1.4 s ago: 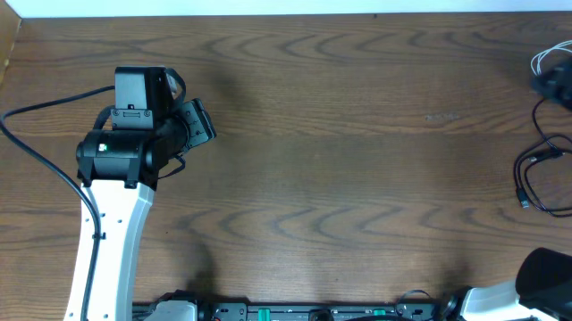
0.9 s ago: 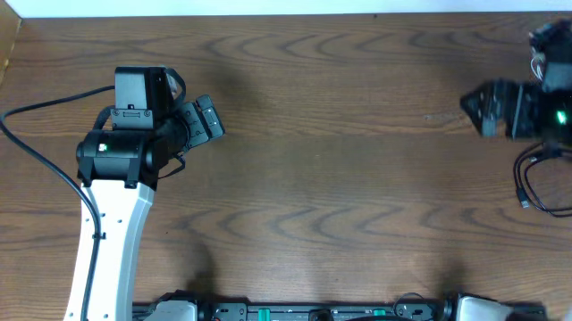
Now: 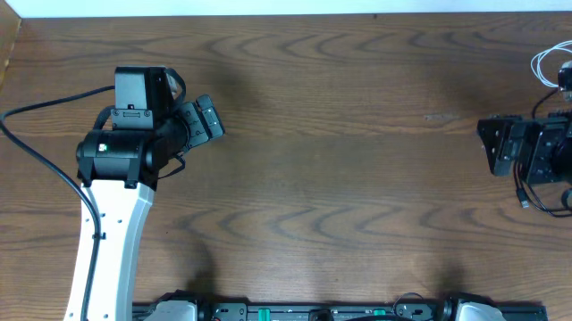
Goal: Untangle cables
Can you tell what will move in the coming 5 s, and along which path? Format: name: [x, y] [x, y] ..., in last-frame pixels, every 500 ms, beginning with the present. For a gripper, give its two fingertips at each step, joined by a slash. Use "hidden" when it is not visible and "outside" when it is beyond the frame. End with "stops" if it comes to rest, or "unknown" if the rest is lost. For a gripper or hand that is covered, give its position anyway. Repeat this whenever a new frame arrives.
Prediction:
robot's left gripper: [169, 132]/[214, 115] [169, 132]/[214, 115] [169, 132]/[214, 115] [169, 132]/[214, 115] [169, 132]/[214, 115] [167, 132]/[212, 115] [145, 124]/[193, 105] [147, 127]/[201, 127] [158, 171]/[209, 173] [164, 182]/[212, 182] [164, 182]/[212, 182]
robot's right gripper: [481, 121]/[547, 116] [453, 117]/[521, 100] [436, 166]/[491, 161] [426, 179]/[476, 177] stops

